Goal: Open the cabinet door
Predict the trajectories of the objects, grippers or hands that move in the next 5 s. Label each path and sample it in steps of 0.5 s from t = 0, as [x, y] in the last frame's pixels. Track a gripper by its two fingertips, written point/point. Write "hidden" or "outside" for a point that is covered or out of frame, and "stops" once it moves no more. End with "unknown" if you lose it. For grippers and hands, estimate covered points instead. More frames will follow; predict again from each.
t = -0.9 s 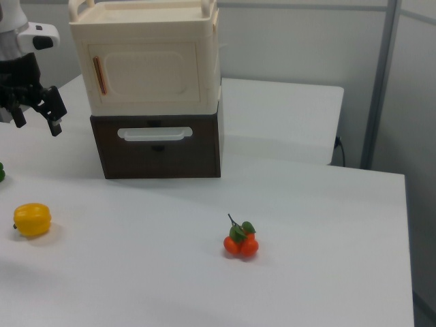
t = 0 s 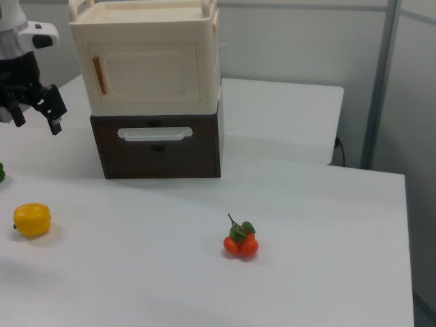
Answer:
gripper: [57, 133]/[24, 126] [63, 100]/[30, 94] [80, 74]/[50, 69] [95, 70]/[76, 68] [105, 74]/[87, 73] [111, 73]/[92, 72] [105, 72]/[97, 72] [103, 72]/[98, 73] [102, 74]/[97, 74] [100, 78]/[95, 78] [98, 95]/[92, 95]

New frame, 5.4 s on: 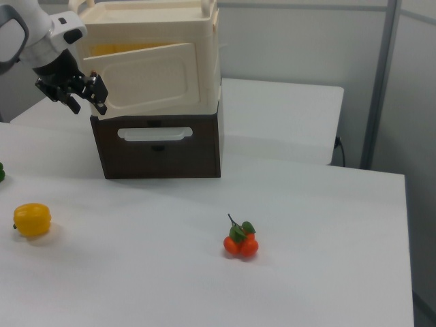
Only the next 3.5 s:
cream cabinet door with copper handle: [144, 81] [145, 82] [146, 83] [153, 86] [162, 90] [171, 94] [178, 95] [185, 96]
gripper: [104, 112]/[80, 112] [106, 110]/[75, 103] [113, 106]/[87, 92] [123, 110]/[98, 96] [141, 125]/[114, 112] [154, 138]/[126, 124] [121, 143]/[92, 130] [62, 138]/[32, 124]

